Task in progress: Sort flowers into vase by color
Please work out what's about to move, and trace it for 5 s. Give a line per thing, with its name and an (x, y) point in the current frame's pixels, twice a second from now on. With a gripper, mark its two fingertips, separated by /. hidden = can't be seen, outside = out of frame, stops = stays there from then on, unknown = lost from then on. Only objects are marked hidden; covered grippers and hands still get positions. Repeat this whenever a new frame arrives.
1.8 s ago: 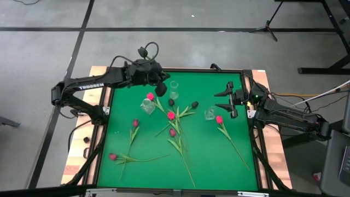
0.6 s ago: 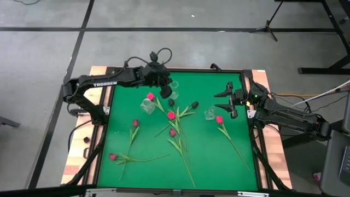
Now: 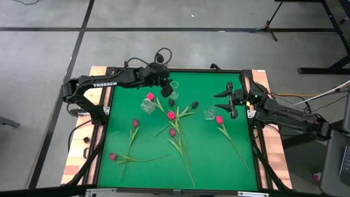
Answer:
black tulip: (165, 71) (174, 79) (172, 78) (169, 78) stops
robot's left gripper: (170, 77)/(172, 81) (173, 79)/(175, 83) (170, 77)/(172, 81) (162, 73)/(165, 77) (158, 70)/(161, 74) (148, 72)/(151, 76) (153, 107)/(154, 111) (154, 119)/(154, 125) (153, 122)/(153, 128) (153, 119)/(153, 125) (148, 111)/(148, 117)
robot's right gripper: (215, 105)/(214, 96) (215, 105)/(214, 96) (215, 104)/(214, 96) (215, 104)/(214, 96) (215, 103)/(214, 95) (215, 102)/(214, 94) (215, 113)/(213, 107) (215, 128)/(214, 122) (220, 135)/(224, 130) (220, 134)/(224, 129) (221, 132)/(225, 127)

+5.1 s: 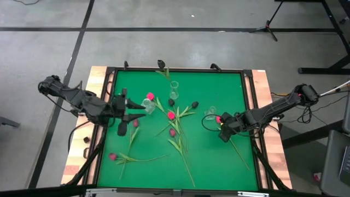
bright pink tulip: (229, 138) (229, 138) (229, 138) (229, 138) (229, 138) (229, 138) (229, 138) (230, 136) (227, 121) (225, 101) (225, 84)
robot's right gripper: (222, 132)/(226, 127) (221, 128)/(227, 123) (221, 128)/(226, 123) (221, 128)/(227, 124) (221, 129)/(227, 125) (222, 132)/(228, 128) (224, 133)/(227, 130) (225, 130)/(225, 129) (222, 114)/(222, 114) (224, 94)/(224, 94) (226, 79)/(227, 78)

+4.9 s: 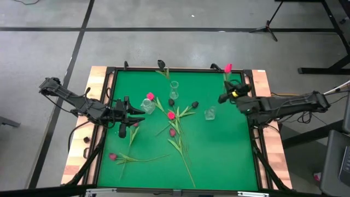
bright pink tulip: (226, 85) (223, 79) (224, 85) (224, 89) (223, 91) (223, 92) (223, 94) (220, 97) (219, 98) (221, 96) (223, 94)
robot's left gripper: (145, 113)/(145, 119) (145, 113)/(145, 119) (145, 113)/(145, 118) (145, 113)/(145, 118) (145, 113)/(145, 118) (145, 113)/(145, 118) (145, 113)/(145, 118) (145, 113)/(145, 118) (145, 112)/(145, 117) (145, 112)/(145, 117) (152, 116)/(152, 121)
robot's right gripper: (226, 81)/(226, 81) (223, 77)/(223, 77) (226, 82)/(226, 82) (225, 87)/(225, 87) (225, 89)/(225, 89) (223, 92)/(224, 92) (224, 94)/(224, 94) (221, 97)/(221, 96) (219, 99)/(220, 98) stops

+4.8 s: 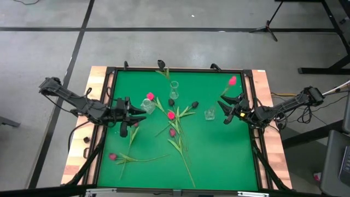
robot's left gripper: (147, 113)/(146, 118) (159, 115)/(160, 119) (174, 114)/(176, 118) (183, 109)/(186, 113) (183, 110)/(185, 114) (187, 111)/(189, 115) (189, 113)/(190, 118) (185, 111)/(187, 115) (185, 112)/(187, 116) (184, 113)/(185, 117) (182, 112)/(184, 116)

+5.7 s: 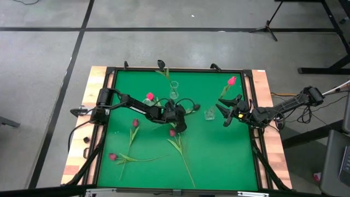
black tulip: (180, 115) (185, 112) (185, 96) (157, 83) (141, 86) (142, 86) (144, 86) (149, 88) (148, 88) (151, 89) (155, 89)
robot's left gripper: (183, 114)/(183, 114) (189, 110)/(190, 111) (188, 94)/(188, 95) (160, 83)/(160, 83) (141, 87)/(142, 87) (144, 86)/(144, 86) (145, 84)/(145, 85) (150, 86)/(150, 86) (149, 87)/(149, 87) (152, 87)/(152, 88) (156, 88)/(156, 88)

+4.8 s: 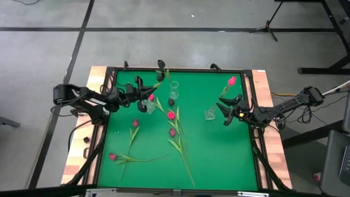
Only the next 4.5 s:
black tulip: (154, 89) (156, 90) (158, 91) (158, 94) (156, 94) (154, 95) (154, 95) (154, 95) (150, 96) (150, 97)
robot's left gripper: (156, 88)/(156, 88) (154, 82)/(155, 84) (156, 85)/(158, 89) (155, 84)/(157, 89) (147, 77)/(150, 81) (140, 80)/(142, 84) (138, 83)/(141, 86) (137, 82)/(140, 85) (136, 82)/(139, 85) (133, 80)/(137, 83)
robot's right gripper: (217, 103)/(219, 99) (216, 105)/(218, 100) (215, 107)/(217, 102) (215, 107)/(217, 103) (212, 108)/(214, 103) (198, 106)/(201, 101) (178, 102)/(181, 97) (164, 93)/(167, 88) (153, 93)/(155, 87) (149, 85)/(151, 79)

